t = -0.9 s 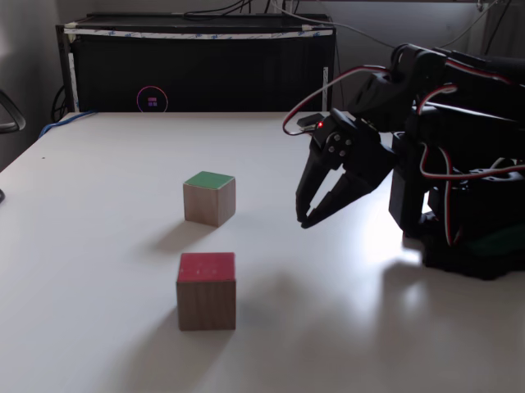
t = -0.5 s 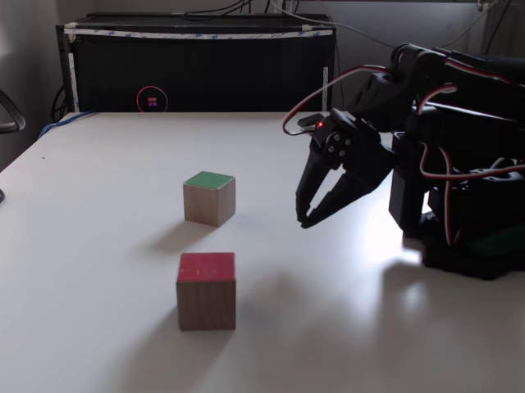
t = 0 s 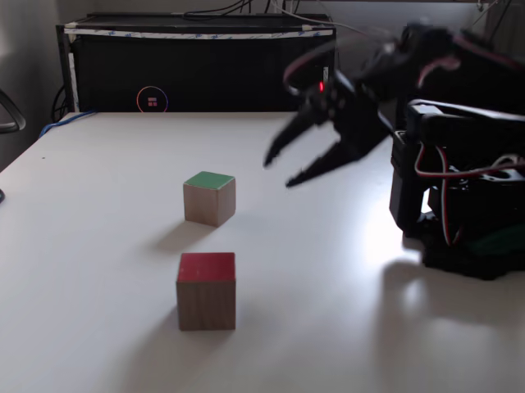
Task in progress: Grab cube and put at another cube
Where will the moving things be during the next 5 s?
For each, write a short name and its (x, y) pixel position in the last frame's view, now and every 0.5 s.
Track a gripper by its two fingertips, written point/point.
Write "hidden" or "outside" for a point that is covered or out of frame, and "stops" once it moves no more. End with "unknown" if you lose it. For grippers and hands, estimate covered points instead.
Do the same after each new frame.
green-topped wooden cube: (209, 198) (209, 198) (209, 198) (209, 198) (208, 196) (208, 185) (228, 186) (231, 194) (223, 207) (214, 220) (209, 229)
gripper: (287, 186)/(269, 170) (252, 156)/(204, 138) (236, 180)/(187, 168) (231, 197)/(183, 189) (229, 213)/(190, 207) (220, 190)/(190, 181) (242, 191)/(199, 180) (250, 208)/(201, 200) (241, 224)/(190, 219) (242, 239)/(191, 235) (234, 244)/(183, 240)

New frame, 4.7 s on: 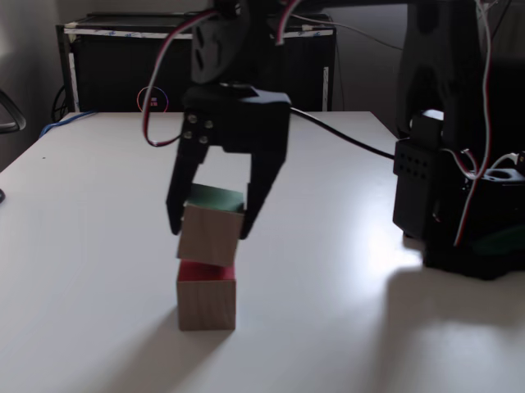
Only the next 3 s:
green-topped wooden cube: (211, 225) (208, 232) (206, 239) stops
gripper: (235, 241)/(185, 238) (232, 243)/(182, 241) (235, 248)/(174, 248) (264, 212)/(176, 212) (291, 81)/(244, 24) (302, 214)/(301, 214) (303, 214)/(303, 214)

